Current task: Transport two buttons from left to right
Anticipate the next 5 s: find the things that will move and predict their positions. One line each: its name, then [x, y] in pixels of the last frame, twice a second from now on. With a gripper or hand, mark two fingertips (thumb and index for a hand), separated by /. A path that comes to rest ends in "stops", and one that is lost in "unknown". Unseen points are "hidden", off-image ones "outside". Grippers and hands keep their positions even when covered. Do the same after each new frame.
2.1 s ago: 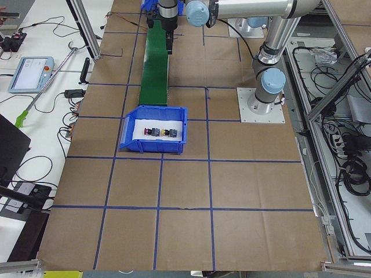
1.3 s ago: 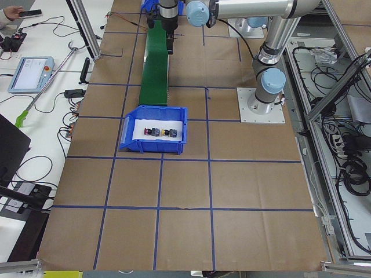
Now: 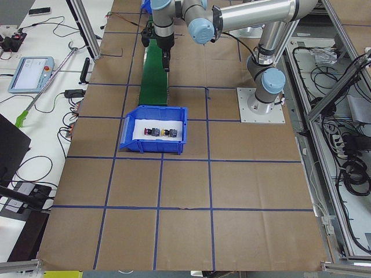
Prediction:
yellow-capped push button: [169, 133] [169, 133] [169, 133] [169, 133] [169, 133] [169, 133] [169, 132] [169, 132] [168, 131] [165, 121] [162, 110]
black smartphone: [39, 11] [39, 11] [39, 11] [39, 11] [39, 11] [39, 11] [36, 12] [32, 14] [27, 15] hidden hidden
human hand: outside outside outside outside [30, 17]/[31, 7] [31, 16]/[32, 7] [28, 16]/[30, 9] [23, 19]/[26, 11] [19, 21]/[22, 13] outside outside
robot's left gripper: [167, 78]/[168, 64] [173, 113]/[174, 97] [174, 124]/[175, 108] [175, 131]/[175, 116] [172, 138]/[173, 123] [168, 137]/[170, 123] [166, 139]/[168, 125] [166, 139]/[168, 128] [165, 136]/[166, 131] [163, 126]/[164, 121] [159, 115]/[159, 110]

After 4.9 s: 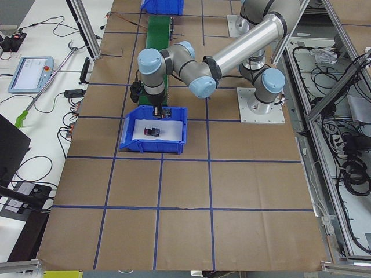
yellow-capped push button: [163, 112] [158, 98] [153, 84] [152, 82] [153, 83] [153, 84] [153, 82] [154, 79] [154, 76] [154, 73] [154, 70]
robot's left gripper: [160, 119]/[161, 113] [152, 94]/[152, 89] [148, 85]/[149, 81] [151, 87]/[152, 83] [151, 89]/[152, 84] [146, 86]/[147, 75] [144, 72]/[145, 59] [145, 67]/[147, 54] [143, 81]/[145, 67] [144, 111]/[147, 95] [143, 126]/[146, 110]

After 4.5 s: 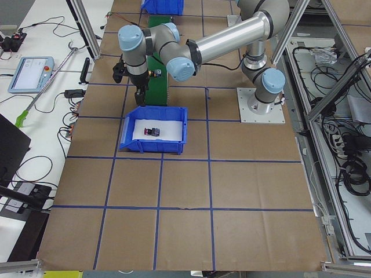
yellow-capped push button: [154, 73] [154, 70] [155, 68] [155, 65] [155, 62] [155, 60] [155, 58] [155, 56] [156, 53] [156, 51] hidden
red-capped push button: [152, 132] [152, 132] [152, 132] [152, 132] [152, 132] [152, 128] [152, 125] [152, 122] [149, 106] [146, 90] [147, 83]
robot's left gripper: [144, 110]/[147, 95] [143, 126]/[146, 110] [145, 133]/[148, 118] [147, 139]/[150, 125] [149, 140]/[152, 126] [150, 137]/[151, 129] [150, 135]/[151, 129] [151, 125]/[152, 119] [148, 115]/[150, 108] [144, 95]/[145, 88] [145, 79]/[145, 74]

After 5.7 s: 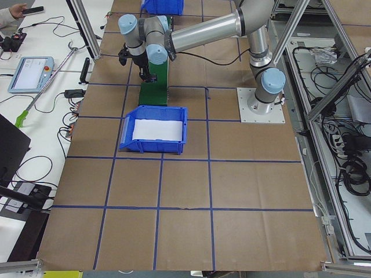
red-capped push button: [150, 78] [150, 84] [150, 88] [151, 87] [151, 85] [151, 83] [151, 80] [151, 78] [152, 75] [152, 73] [152, 70]
black smartphone: [33, 10] [39, 9] [43, 9] stops
robot's left gripper: [148, 82]/[148, 76] [149, 88]/[149, 83] [149, 91]/[149, 86] [145, 90]/[146, 80] [144, 82]/[145, 70] [144, 75]/[145, 63] [146, 70]/[148, 57] [149, 62]/[151, 50] [153, 55]/[156, 43] [158, 55]/[160, 43] [158, 55]/[160, 43]
robot's right gripper: outside outside [182, 1]/outside [166, 8]/outside [154, 16]/[155, 9] [153, 25]/[154, 19] [155, 30]/[156, 24] [156, 33]/[157, 27] [157, 35]/[157, 28] [157, 28]/[157, 25] outside

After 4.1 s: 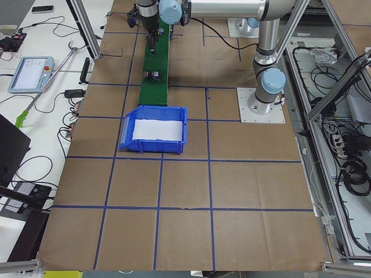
red-capped push button: [152, 75] [152, 72] [152, 70] [152, 68] [152, 65] [153, 63] [153, 61] [153, 59] [153, 57] [154, 54] [154, 51]
robot's right gripper: [157, 35]/[157, 28] [157, 25]/[157, 22] outside outside outside outside [170, 2]/outside outside outside outside outside

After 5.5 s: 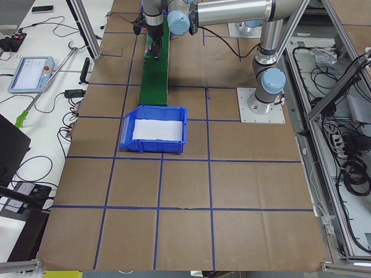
red-capped push button: [154, 49] [154, 46] [154, 44] [155, 42] [155, 39] [155, 37] [155, 35] [155, 32] [155, 30] [155, 29] hidden
robot's left gripper: [157, 60]/[160, 49] [157, 62]/[159, 51] [157, 62]/[159, 51] [157, 62]/[159, 50] [161, 60]/[163, 49] [166, 60]/[168, 49] stops
robot's right gripper: [163, 4]/outside [162, 7]/[162, 0] [162, 9]/[162, 2] [162, 11]/[163, 4] [163, 12]/[163, 5] [162, 12]/[163, 6] [160, 17]/[161, 10] [155, 25]/[157, 18] [154, 29]/[156, 22] [155, 32]/[157, 25] [156, 29]/[157, 25]

